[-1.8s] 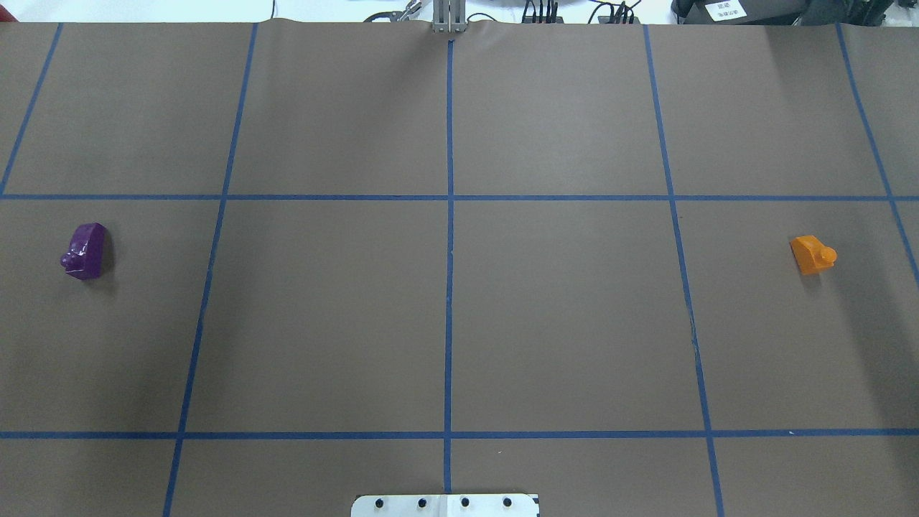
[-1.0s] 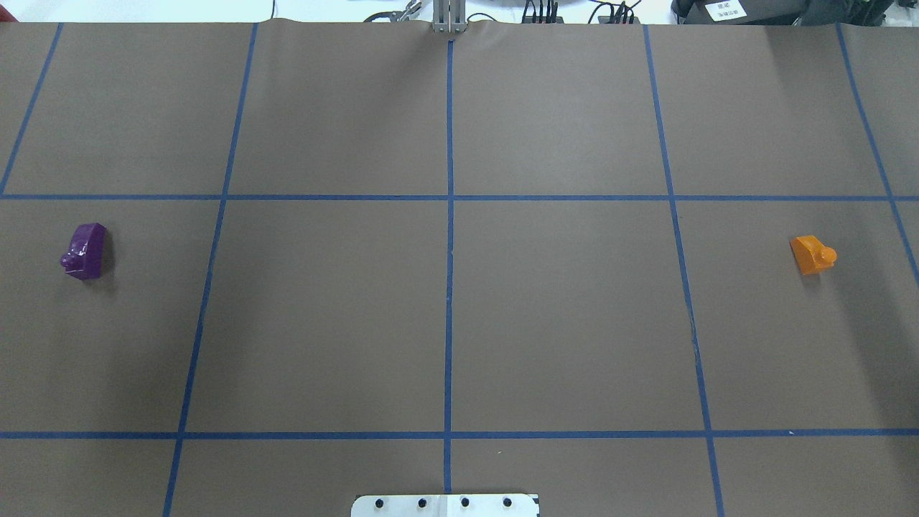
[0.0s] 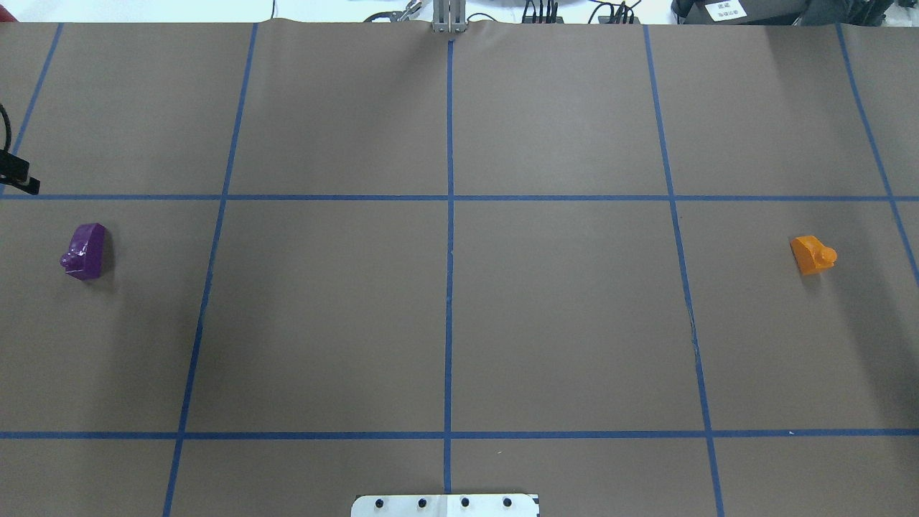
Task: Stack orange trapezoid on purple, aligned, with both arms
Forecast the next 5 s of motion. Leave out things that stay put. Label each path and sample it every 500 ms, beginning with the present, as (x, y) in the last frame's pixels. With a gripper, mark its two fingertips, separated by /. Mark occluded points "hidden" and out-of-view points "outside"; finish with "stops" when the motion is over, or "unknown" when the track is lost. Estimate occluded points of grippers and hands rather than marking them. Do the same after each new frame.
purple trapezoid block: (85, 251) (85, 251) (85, 251) (85, 251) (87, 249) (130, 214) (252, 183) (391, 188) (428, 206) (444, 224) (447, 227)
robot's left gripper: outside/(35, 190) (32, 233)/(89, 229) (46, 243)/(99, 241) (59, 251)/(109, 250) (82, 254)/(102, 253) (115, 222)/(134, 224) (250, 185)/(268, 192) (384, 185)/(400, 197) (430, 198)/(444, 210) (436, 219)/(450, 231) (434, 209)/(466, 236)

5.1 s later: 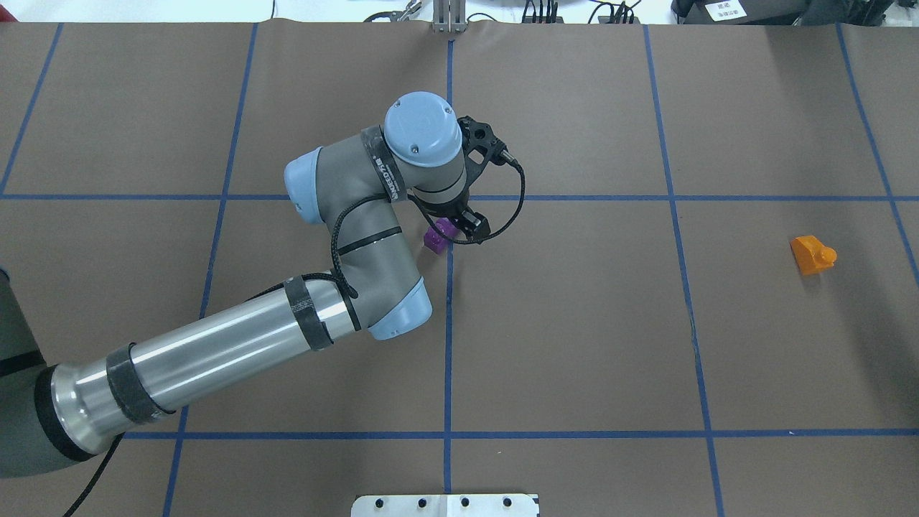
orange trapezoid block: (813, 254) (813, 254) (813, 254) (813, 254) (813, 254) (813, 254) (810, 254) (796, 238) (732, 192) (658, 161) hidden
robot's left gripper: (434, 202)/(469, 232) (400, 123)/(446, 151) (325, 85)/(378, 112) (304, 87)/(358, 114) (303, 87)/(357, 114) (301, 88)/(355, 115) (298, 92)/(351, 119) (295, 92)/(348, 118) (241, 90)/(294, 115) (104, 72)/(156, 104) (38, 90)/(89, 123)
robot's right gripper: outside (913, 193)/outside (831, 226)/(884, 227) (801, 253)/(854, 251) (795, 254)/(846, 250) (795, 257)/(843, 251) (799, 258)/(828, 254) (789, 255)/(807, 253) (735, 191)/(755, 193) (538, 142)/(559, 150) (417, 166)/(435, 176)

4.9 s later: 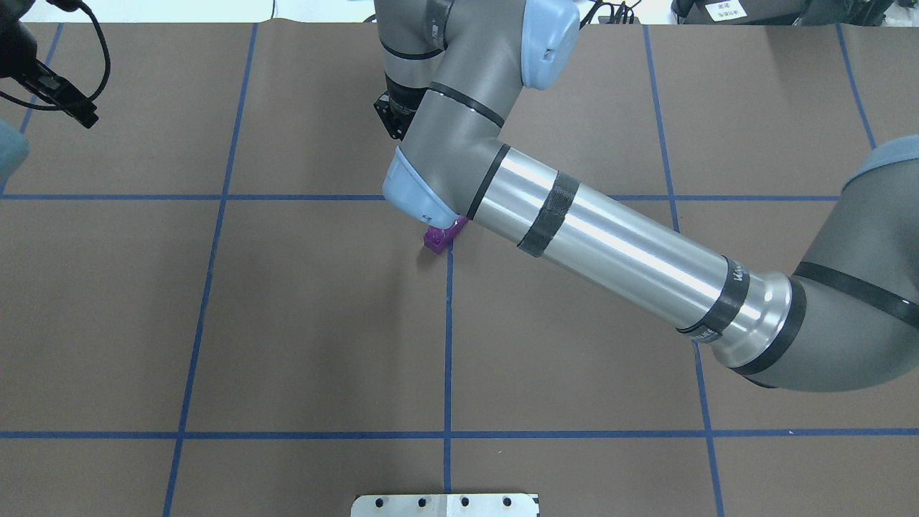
orange trapezoid block: hidden (424, 184) (431, 193) (435, 204) (438, 211) (440, 215) (441, 219) stops
robot's right gripper: (421, 160)/(439, 170) (416, 191)/(431, 202) (424, 194)/(439, 206) (430, 207)/(444, 219) (430, 211)/(445, 223) (433, 215)/(447, 227) (434, 221)/(449, 233) (433, 221)/(448, 233) (435, 218)/(449, 229) (438, 221)/(453, 232) (432, 210)/(457, 229)

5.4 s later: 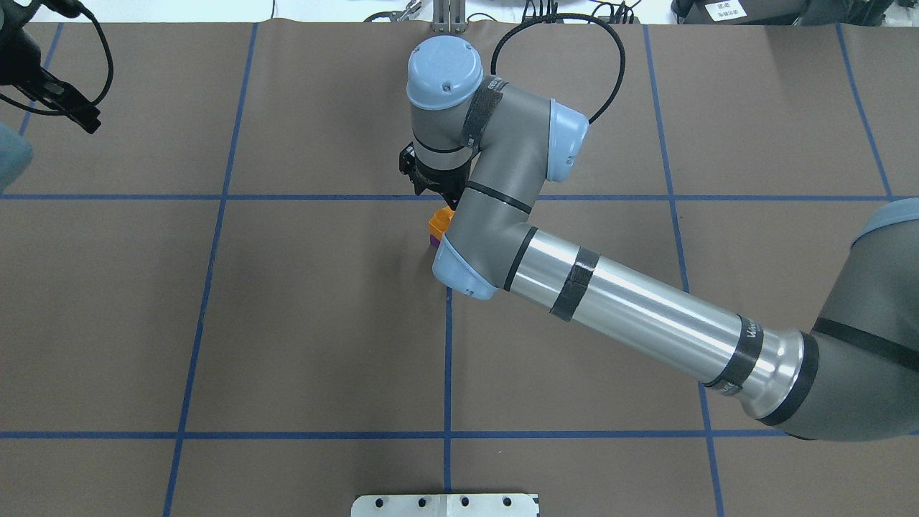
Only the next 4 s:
robot's left gripper: (41, 97)/(93, 127) (30, 95)/(83, 126) outside outside outside outside outside stops
robot's right gripper: (423, 191)/(464, 222) (442, 158)/(492, 188) (638, 145)/(701, 155) (890, 172)/outside outside outside outside stops

